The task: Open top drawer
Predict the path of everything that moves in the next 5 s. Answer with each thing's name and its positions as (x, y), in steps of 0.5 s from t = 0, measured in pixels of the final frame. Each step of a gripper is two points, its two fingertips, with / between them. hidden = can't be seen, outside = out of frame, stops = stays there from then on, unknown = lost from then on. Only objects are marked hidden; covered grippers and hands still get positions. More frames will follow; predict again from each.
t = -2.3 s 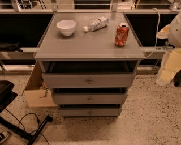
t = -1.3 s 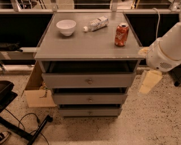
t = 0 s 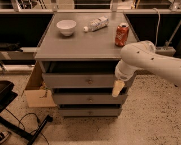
gray wooden drawer: (89, 74) (89, 74) (89, 74) (89, 75) (89, 76) (89, 77) (89, 78) (89, 79) (89, 79) stops
robot gripper: (114, 96)/(117, 65) (112, 95)/(114, 67) (111, 91)/(113, 72) (112, 86)/(113, 78) (114, 84)/(114, 81) (115, 85)/(115, 82) (116, 87)/(116, 84) (117, 88)/(117, 85) (118, 89)/(118, 86) (118, 90)/(118, 87) (119, 92)/(119, 87)

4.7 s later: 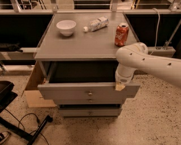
gray wooden drawer: (89, 80) (89, 81) (89, 81) (89, 81) (89, 81) (89, 81) (89, 81) (89, 83) (89, 87) (89, 89) (89, 91)
robot gripper: (119, 90)/(119, 87) (119, 92)/(119, 86) (119, 94)/(119, 85) (119, 98)/(119, 80) (118, 101)/(119, 75) (115, 103)/(116, 76) (109, 108)/(111, 80) (107, 110)/(108, 87) (108, 106)/(108, 101) (110, 111)/(110, 106) (111, 113)/(111, 108)

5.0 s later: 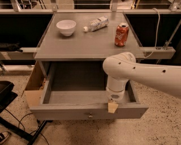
gray wooden drawer: (89, 91) (89, 91) (89, 91) (89, 92) (89, 93) (89, 94) (89, 95) (89, 97) (89, 98) (89, 99) (89, 100)
robot gripper: (111, 113)/(111, 108) (112, 113)/(111, 109) (112, 114)/(112, 109) (113, 115)/(113, 111) (114, 117)/(114, 112) (116, 119)/(115, 115) (117, 121)/(116, 117) (118, 124)/(118, 120) (120, 127)/(119, 122) (121, 129)/(120, 124) (121, 131)/(120, 121)

